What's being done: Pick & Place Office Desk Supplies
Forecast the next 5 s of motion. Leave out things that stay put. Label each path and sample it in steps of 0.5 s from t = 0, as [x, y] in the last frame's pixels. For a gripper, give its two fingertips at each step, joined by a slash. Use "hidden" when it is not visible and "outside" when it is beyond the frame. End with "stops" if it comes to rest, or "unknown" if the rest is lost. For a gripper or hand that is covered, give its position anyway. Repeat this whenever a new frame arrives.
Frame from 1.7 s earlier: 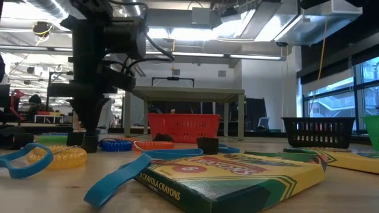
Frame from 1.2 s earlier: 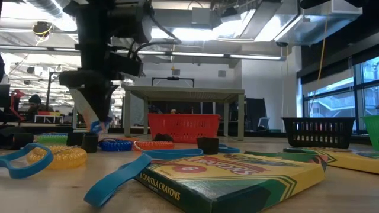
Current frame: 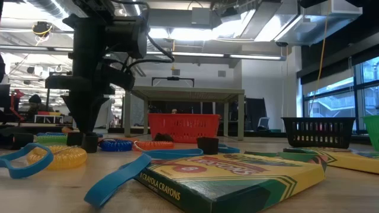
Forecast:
blue rubber band: [90, 136] [90, 136] [90, 136] [90, 136] [90, 136] [88, 127] [111, 111] [159, 76] [173, 100] hidden hidden
robot's left gripper: [90, 130]/[85, 132] [104, 125]/[100, 128] [98, 133]/[98, 135] [93, 139]/[94, 141] [94, 139]/[94, 139] [104, 123]/[104, 123] [125, 104]/[125, 104] [170, 65]/[170, 65] [187, 93]/[187, 93] [183, 113]/[183, 113] [180, 114]/[180, 114]
robot's right gripper: outside/[303, 6] outside/[303, 5] outside/[308, 0] outside outside outside outside outside outside stops

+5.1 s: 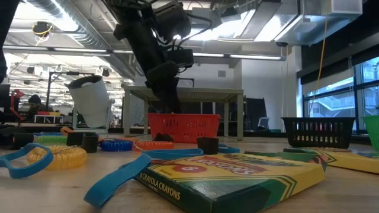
blue rubber band: [52, 134] [52, 134] [52, 134] [52, 134] [52, 134] [52, 134] [51, 134] [49, 134] [47, 133] [50, 129] [80, 103]
robot's left gripper: [180, 113]/[180, 114] [182, 101]/[183, 99] [137, 59]/[136, 54] [68, 63]/[64, 61] [55, 92]/[45, 92] [54, 114]/[44, 115] [58, 130]/[54, 134] [57, 137]/[53, 141] [51, 141]/[50, 142] [56, 137]/[56, 137] [87, 102]/[87, 102]

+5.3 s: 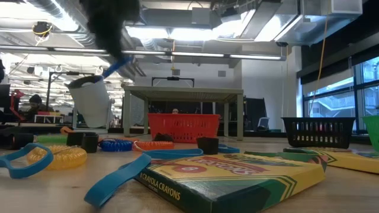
blue rubber band: [117, 66] [155, 81] [165, 95] [174, 103] [179, 108] [177, 108] [176, 113] hidden hidden hidden hidden
robot's left gripper: [127, 60]/[127, 60] [160, 76]/[160, 76] [173, 87]/[173, 87] [184, 99]/[184, 99] [180, 107]/[180, 107] [180, 106]/[180, 106] [179, 107]/[179, 107] [172, 107]/[172, 107] [112, 67]/[105, 62] [90, 74]/[84, 71] [78, 105]/[70, 103]
robot's right gripper: outside outside outside [271, 9]/[272, 17] [270, 8]/[271, 17] [270, 7]/[270, 16] [270, 6]/[270, 15] [270, 6]/[270, 15] [270, 4]/[271, 14] [271, 1]/[271, 11] [271, 1]/[271, 11]

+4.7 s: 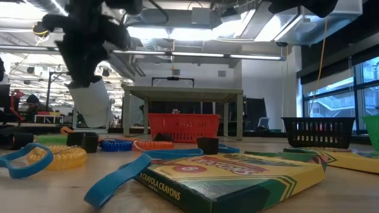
orange rubber band: [70, 132] [70, 132] [70, 132] [70, 132] [70, 132] [71, 132] [72, 131] [73, 131] [99, 93] [134, 42] [162, 1]
robot's left gripper: [85, 88]/[78, 86] [75, 110]/[67, 107] [79, 118]/[69, 119] [74, 123]/[61, 124] [75, 123]/[63, 124] [74, 126]/[63, 127] [69, 133]/[62, 134] [69, 129]/[69, 129] [95, 88]/[95, 88] outside outside
robot's right gripper: [271, 1]/[271, 11] [271, 1]/[271, 11] outside/[270, 10] outside/[270, 10] outside/[270, 10] outside/[271, 10] outside/[269, 4] outside/[269, 2] outside outside outside

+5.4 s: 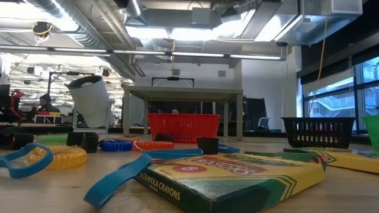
robot's left gripper: outside outside outside outside outside outside [103, 22]/[101, 16] [97, 34]/[95, 30] stops
robot's right gripper: outside outside outside outside outside outside [311, 43]/[311, 43] outside outside outside outside

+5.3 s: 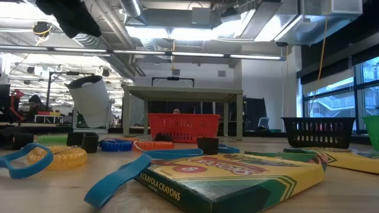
robot's left gripper: [100, 34]/[98, 30] [107, 37]/[105, 34] [110, 38]/[108, 34] [110, 37]/[109, 34] [110, 37]/[108, 34] [110, 37]/[108, 34] [108, 36]/[105, 33] [108, 36]/[105, 33] [108, 36]/[105, 33] [112, 32]/[110, 28] [126, 32]/[124, 29]

